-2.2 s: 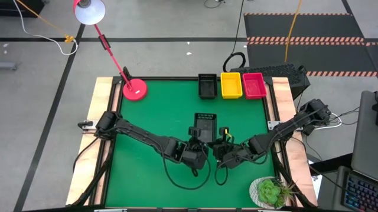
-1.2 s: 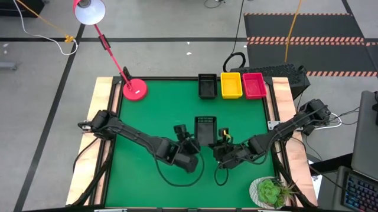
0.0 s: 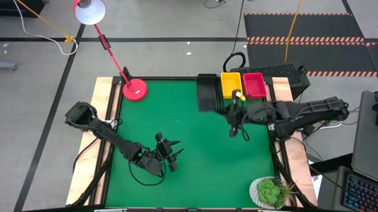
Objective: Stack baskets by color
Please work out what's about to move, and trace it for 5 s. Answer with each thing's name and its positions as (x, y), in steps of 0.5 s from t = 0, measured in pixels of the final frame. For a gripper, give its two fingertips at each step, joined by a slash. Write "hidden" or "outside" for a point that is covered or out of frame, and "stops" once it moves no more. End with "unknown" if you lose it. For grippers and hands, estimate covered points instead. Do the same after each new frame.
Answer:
black plastic basket: (209, 94) (206, 82) (204, 74) (201, 77) (205, 78) (207, 80) (208, 82) (208, 83) stops
robot's right gripper: (215, 110)/(215, 110) (213, 91)/(213, 91) (207, 85)/(207, 84) (203, 86)/(203, 86) (208, 86)/(208, 86) (209, 88)/(209, 87) (210, 88)/(210, 88) (211, 89)/(211, 89) (211, 90)/(211, 88) stops

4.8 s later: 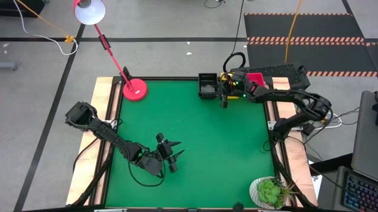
robot's left gripper: (181, 143)/(185, 150) (183, 143)/(186, 150) (183, 143)/(186, 150) (182, 141)/(185, 149) (175, 135)/(175, 135) (165, 134)/(165, 135) (156, 134)/(156, 134) (154, 130)/(154, 130) (154, 130)/(154, 131) (153, 128)/(153, 128) (151, 126)/(151, 126)
robot's right gripper: (210, 92)/(211, 86) (208, 90)/(209, 88) (209, 89)/(209, 89) (205, 103)/(205, 103) (221, 130)/(221, 130) (231, 142)/(231, 142) (234, 141)/(234, 141) (237, 140)/(237, 140) (240, 138)/(240, 138) (241, 138)/(241, 138) (240, 135)/(240, 135)

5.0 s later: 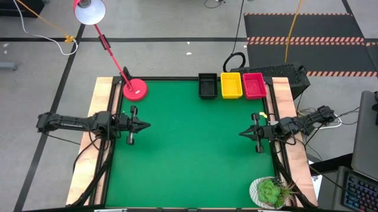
robot's right gripper: (240, 135)/(240, 135) (238, 128)/(238, 128) stops

